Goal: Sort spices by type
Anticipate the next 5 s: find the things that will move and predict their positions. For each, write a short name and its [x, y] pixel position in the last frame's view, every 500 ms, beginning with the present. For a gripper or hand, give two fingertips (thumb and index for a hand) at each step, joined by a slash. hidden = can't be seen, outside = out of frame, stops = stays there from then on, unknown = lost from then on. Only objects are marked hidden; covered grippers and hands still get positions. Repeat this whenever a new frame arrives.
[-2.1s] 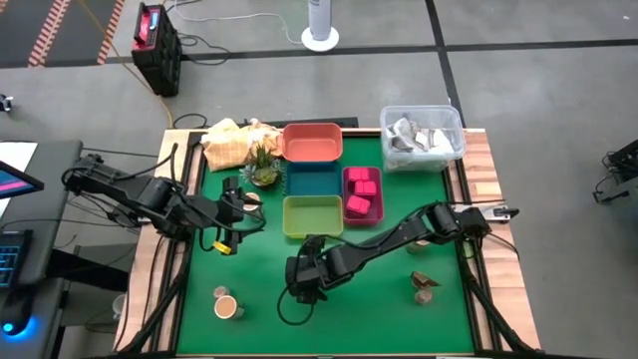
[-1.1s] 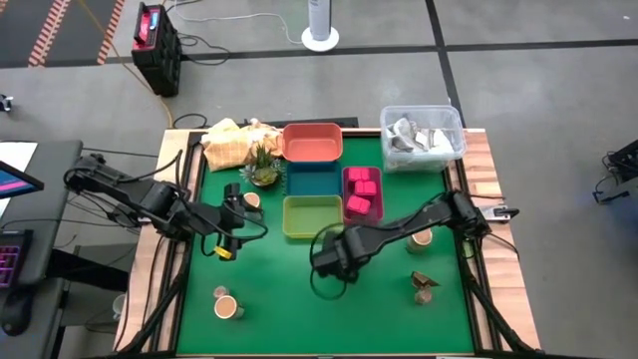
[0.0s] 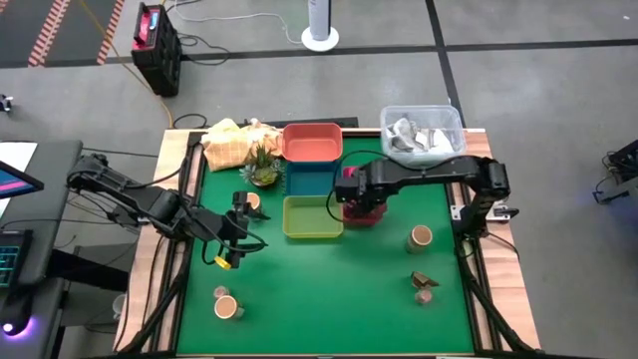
robot's left gripper: [271, 220]/[268, 243] [271, 220]/[269, 243] [270, 221]/[267, 244] [269, 222]/[266, 245] [271, 220]/[268, 243] [270, 220]/[267, 243] [264, 223]/[260, 245] [257, 212]/[258, 233] [251, 222]/[250, 242] [240, 272]/[232, 295] [237, 295]/[229, 319]
robot's right gripper: [369, 201]/[381, 193] [365, 202]/[378, 196] [364, 205]/[382, 197] [365, 205]/[383, 195] [372, 204]/[387, 195] [371, 200]/[386, 191] [372, 205]/[386, 194] [345, 212]/[356, 197] [319, 236]/[325, 217] [319, 230]/[327, 211] [324, 244]/[333, 225]

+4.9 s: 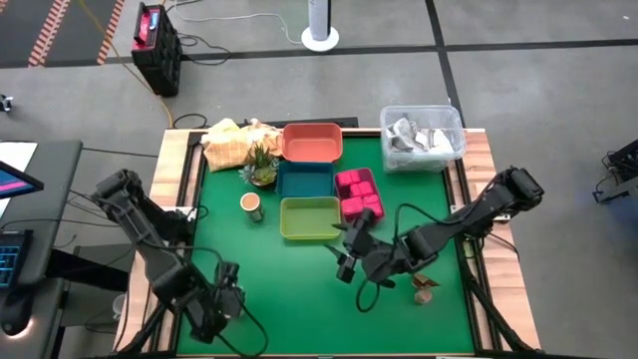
robot's left gripper: [238, 296]/[229, 320] [239, 290]/[230, 317] [233, 290]/[221, 320] [236, 289]/[226, 317] [249, 278]/[243, 297] [275, 258]/[268, 277] [297, 217]/[293, 236] [301, 201]/[298, 218] [300, 202]/[296, 221] [296, 194]/[292, 214] [266, 188]/[263, 208]
robot's right gripper: [324, 243]/[332, 224] [323, 247]/[333, 228] [324, 247]/[333, 229] [324, 247]/[333, 229] [324, 247]/[333, 229] [334, 250]/[343, 232] [349, 240]/[359, 222] [355, 232]/[366, 216] stops

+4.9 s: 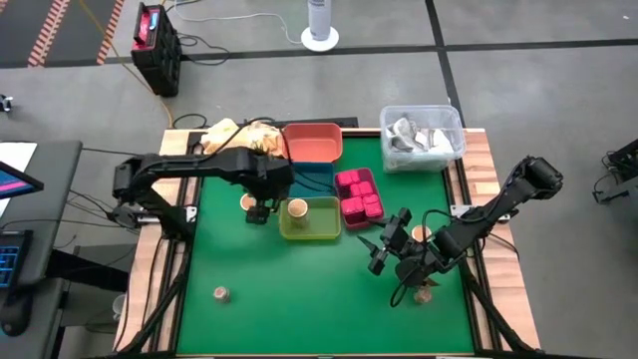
spice can with copper lid: [252, 206] [252, 206] [252, 206] [258, 206] [287, 216] [320, 211] [315, 207] stops
robot's left gripper: [270, 188]/[266, 209] [255, 190]/[255, 211] [255, 195]/[254, 217] [258, 198]/[256, 214] [285, 220]/[279, 237] [324, 199]/[321, 217] [317, 197]/[313, 214] [321, 185]/[317, 210] [289, 204]/[287, 231] [280, 216]/[276, 244] [280, 216]/[275, 243]
robot's right gripper: [357, 235]/[367, 219] [357, 235]/[367, 219] [356, 236]/[366, 219] [356, 236]/[366, 219] [355, 233]/[366, 217] [355, 233]/[366, 216] [357, 234]/[367, 218] [357, 235]/[367, 219] [369, 224]/[381, 210] [394, 228]/[409, 211] [410, 242]/[429, 226]

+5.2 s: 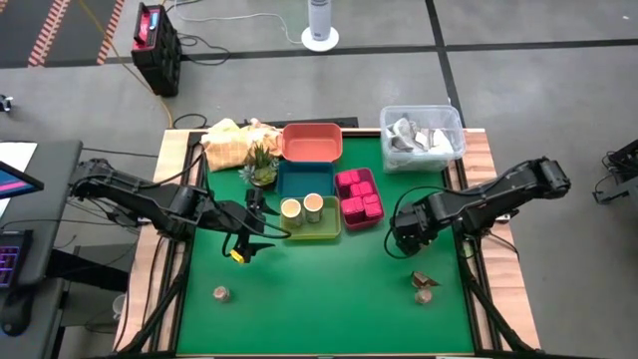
spice can with copper lid: [419, 238] hidden hidden hidden hidden hidden [325, 219] stops
small clear spice jar: [221, 294] [221, 294] [221, 294] [221, 294] [221, 294] [221, 294] [221, 294] hidden hidden hidden [292, 217]
robot's left gripper: [280, 216]/[275, 243] [279, 214]/[275, 242] [280, 213]/[277, 240] [275, 221]/[270, 248] [274, 223]/[270, 250] [265, 228]/[259, 254] [236, 273]/[224, 299] [228, 282]/[221, 308] [225, 285]/[220, 303] [237, 286]/[233, 298] [283, 240]/[280, 253]
robot's right gripper: [411, 245]/[430, 229] [406, 249]/[420, 238] [361, 258]/[370, 241] [330, 233]/[331, 213] [325, 224]/[325, 204] [330, 233]/[332, 209] [326, 212]/[332, 188] [322, 215]/[332, 191] [332, 227]/[345, 206] [334, 229]/[346, 209] [347, 236]/[359, 216]

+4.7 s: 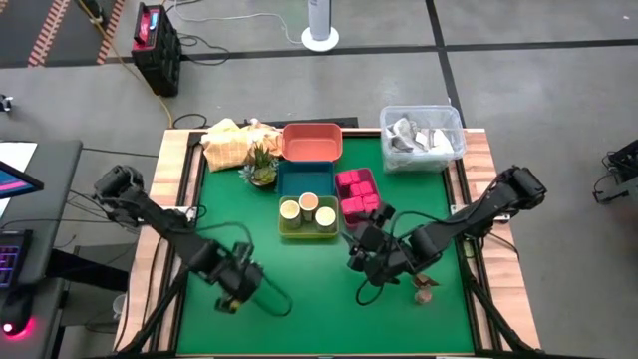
small clear spice jar: hidden [292, 217] [297, 153] [303, 140] [303, 146] [306, 148] [308, 151] [310, 153] [310, 153] [310, 153] hidden
human hand: outside outside outside outside [273, 347]/[265, 335] [275, 341]/[267, 329] [278, 336]/[270, 324] [280, 334]/[272, 322] [282, 340]/[273, 328] [285, 345]/[275, 334] [289, 340]/[280, 329]
robot's left gripper: [251, 278]/[248, 290] [294, 209]/[293, 222] [296, 148]/[299, 158] [303, 134]/[306, 143] [302, 143]/[304, 152] [299, 136]/[304, 151] [312, 122]/[313, 138] [311, 129]/[309, 142] [315, 123]/[318, 136] [319, 136]/[320, 149] [317, 146]/[317, 155]
robot's right gripper: [341, 233]/[353, 212] [356, 238]/[368, 218] [358, 232]/[372, 213] [358, 229]/[372, 210] [372, 219]/[385, 199] [377, 219]/[390, 200] [378, 219]/[392, 199] [377, 220]/[391, 202] [376, 173]/[389, 162] [363, 176]/[377, 167] [356, 187]/[369, 178]

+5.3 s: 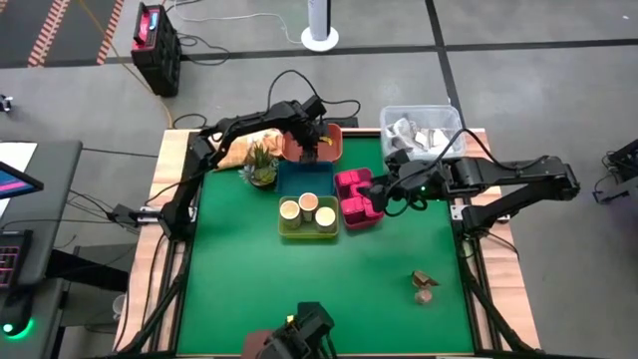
human hand: [292, 336]/[284, 325] [292, 333]/[284, 322] [292, 329]/[284, 319] [295, 323]/[289, 314] [296, 319]/[284, 308] [298, 314]/[286, 309] [299, 314]/[292, 306] [298, 317]/[291, 308] [295, 323]/[285, 312] [293, 326]/[278, 315] [291, 330]/[277, 321]
robot's left gripper: [317, 146]/[317, 155] [315, 143]/[315, 151] [316, 143]/[316, 146] [318, 132]/[318, 141] [314, 133]/[311, 142] [319, 135]/[315, 148] [315, 140]/[311, 151] [313, 141]/[311, 147] [314, 132]/[315, 139] [299, 128]/[308, 136] [298, 137]/[305, 148]
robot's right gripper: [357, 189]/[370, 180] [357, 189]/[370, 180] [357, 189]/[370, 180] [357, 194]/[369, 184] [357, 205]/[367, 194] [358, 213]/[368, 202] [358, 213]/[368, 202] [358, 213]/[368, 202] [358, 213]/[368, 201] [355, 212]/[363, 199] [354, 210]/[364, 198]

